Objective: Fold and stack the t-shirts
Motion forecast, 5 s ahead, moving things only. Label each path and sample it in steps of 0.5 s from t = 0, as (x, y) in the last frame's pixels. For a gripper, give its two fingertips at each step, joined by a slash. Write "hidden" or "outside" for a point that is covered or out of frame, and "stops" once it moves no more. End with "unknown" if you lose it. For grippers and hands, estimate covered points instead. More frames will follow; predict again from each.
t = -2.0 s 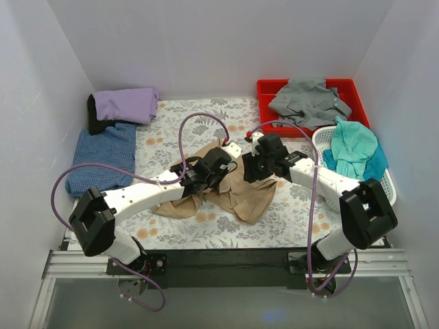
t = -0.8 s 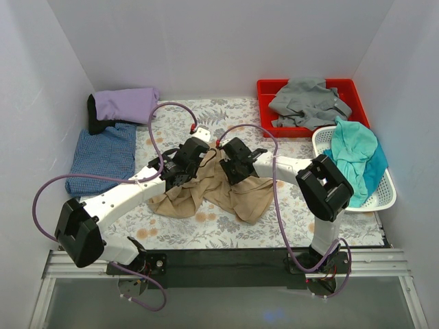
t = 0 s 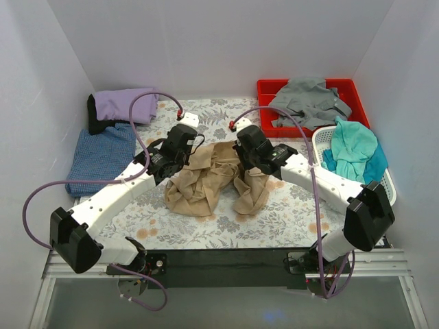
tan t-shirt: (216, 179) (217, 179) (220, 177) (222, 176) (224, 176) (224, 173) (205, 157) (195, 196) (205, 216) (220, 216) (215, 199)
robot's left gripper: (184, 153)/(184, 153) (186, 154)/(186, 154) (187, 155)/(187, 155) (187, 155)/(187, 155) (184, 148)/(184, 148) (179, 140)/(179, 140) (108, 111)/(108, 111) (44, 178)/(44, 178) (149, 142)/(149, 142) (171, 138)/(171, 138) (160, 113)/(160, 113)
robot's right gripper: (245, 158)/(245, 158) (246, 168)/(247, 167) (245, 170)/(247, 169) (253, 158)/(253, 158) (257, 161)/(257, 161) (263, 151)/(263, 151) (307, 132)/(307, 132) (342, 141)/(342, 141) (287, 139)/(287, 139) (272, 145)/(272, 145) (274, 133)/(274, 133)

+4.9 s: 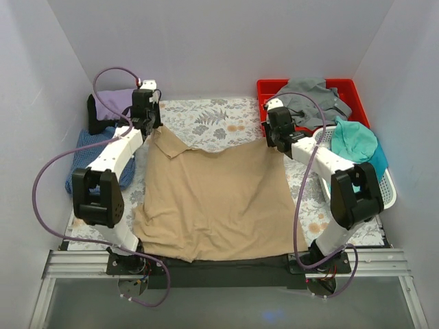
tan t-shirt: (215, 203) (214, 183) (212, 183) (210, 188) (210, 190) (210, 191) (211, 191) (211, 192) stops
robot's left gripper: (159, 119)/(159, 119) (164, 108)/(164, 108) (165, 125)/(165, 125) (155, 146)/(155, 146) (144, 151)/(144, 151) (147, 163)/(147, 163) (140, 163)/(149, 153) (153, 143)/(161, 132) (159, 147)/(167, 138) (158, 152)/(166, 145) (157, 149)/(162, 145)
robot's right gripper: (274, 137)/(274, 137) (273, 126)/(273, 126) (270, 141)/(270, 141) (276, 151)/(276, 151) (283, 155)/(283, 155) (284, 165)/(284, 165) (287, 160)/(294, 159) (269, 153)/(276, 152) (259, 155)/(265, 154) (256, 158)/(261, 157) (256, 158)/(259, 157)

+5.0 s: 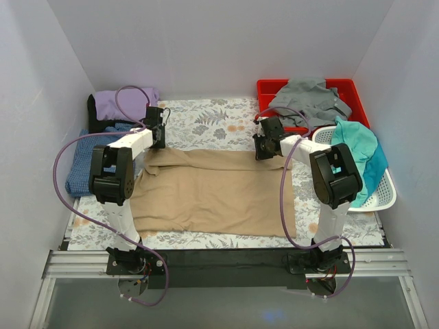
robot's left gripper: (157, 148)/(161, 145) (149, 134)/(149, 134) (137, 141)/(143, 127) (143, 137)/(150, 120) (163, 171)/(173, 157) (151, 162)/(161, 148) (156, 162)/(162, 154) (160, 145)/(160, 145) (167, 158)/(167, 158) (168, 150)/(168, 150) (172, 149)/(172, 149)
robot's right gripper: (257, 157)/(259, 157) (261, 152)/(261, 152) (263, 152)/(264, 152) (270, 152)/(273, 152) (246, 153)/(249, 152) (244, 154)/(247, 153) (244, 157)/(248, 156) (246, 163)/(249, 162) (246, 164)/(249, 164) stops

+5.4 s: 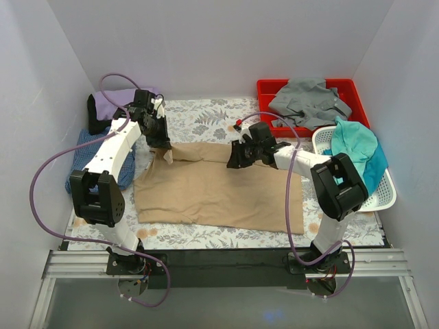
robot's left gripper: (175, 147)/(175, 147) (178, 131)/(178, 131) (180, 132)/(180, 132) (180, 129)/(180, 129) (181, 130)/(181, 130) (181, 133)/(181, 133) (181, 133)/(181, 133) (177, 163)/(177, 163) (163, 168)/(163, 168) (151, 178)/(162, 169) (167, 149)/(177, 137)
robot's right gripper: (227, 166)/(230, 164) (193, 176)/(197, 175) (187, 162)/(191, 161) (183, 154)/(188, 154) (183, 150)/(189, 149) (187, 146)/(187, 146) (191, 158)/(191, 158) (191, 180)/(191, 180) (196, 187)/(196, 187) (196, 184)/(200, 181) (209, 164)/(216, 160)

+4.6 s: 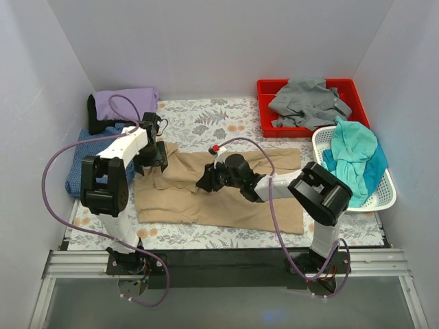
robot's left gripper: (151, 178)/(162, 168) (168, 149)/(178, 138) (168, 158)/(177, 148) (164, 158)/(173, 148) (149, 158)/(158, 148) (151, 140)/(158, 128) (166, 151)/(172, 140) (159, 151)/(165, 140) (162, 150)/(167, 138) (162, 147)/(167, 136) (159, 146)/(164, 134)
robot's right gripper: (196, 183)/(201, 180) (212, 162)/(219, 159) (236, 154)/(243, 152) (246, 155)/(252, 154) (263, 152)/(269, 151) (258, 146)/(266, 145) (257, 163)/(264, 162) (267, 172)/(273, 172) (274, 169)/(281, 168) (276, 166)/(282, 166) (287, 164)/(294, 164)

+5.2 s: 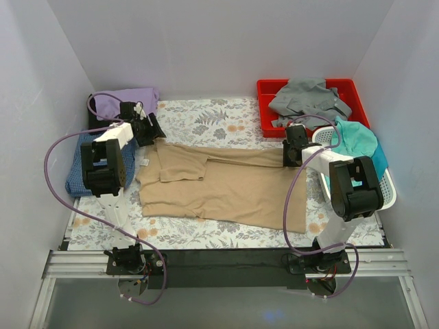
robot's left gripper: (159, 143)/(164, 132) (149, 121)/(154, 109) (160, 145)/(163, 135) (164, 135)/(168, 125) (173, 143)/(178, 135) (164, 139)/(169, 132) (169, 141)/(169, 141) (154, 137)/(154, 137) (154, 134)/(157, 127) (179, 126)/(182, 120) (185, 145)/(188, 140)
robot's right gripper: (289, 163)/(295, 163) (270, 148)/(277, 147) (252, 164)/(259, 162) (247, 167)/(254, 165) (249, 162)/(255, 160) (248, 159)/(255, 157) (248, 157)/(255, 156) (252, 155)/(259, 153) (252, 155)/(258, 153) (239, 151)/(245, 149) (227, 156)/(233, 154)

